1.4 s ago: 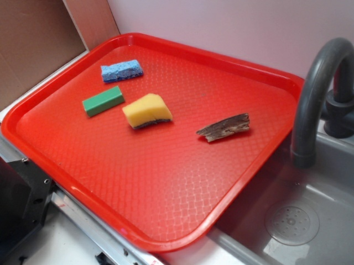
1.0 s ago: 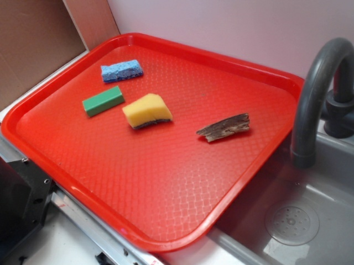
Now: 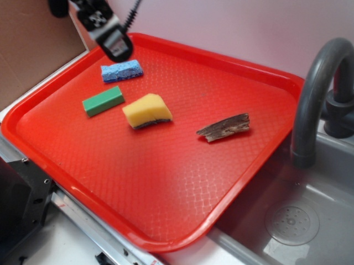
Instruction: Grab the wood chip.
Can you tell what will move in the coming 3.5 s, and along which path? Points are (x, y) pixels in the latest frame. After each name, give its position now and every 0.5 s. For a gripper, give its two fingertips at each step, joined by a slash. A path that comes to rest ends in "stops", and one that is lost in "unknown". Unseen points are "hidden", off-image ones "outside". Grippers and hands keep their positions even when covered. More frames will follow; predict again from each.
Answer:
brown wood chip: (225, 128) (225, 128) (225, 128) (225, 128) (226, 129) (225, 130) (176, 94) (116, 49)
robot's right gripper: (121, 29)/(135, 48) (175, 50)/(190, 77) (207, 84)/(221, 112) (226, 115)/(238, 147) (235, 124)/(245, 147) (233, 124)/(241, 143) (190, 85)/(204, 99) (120, 42)/(140, 48)

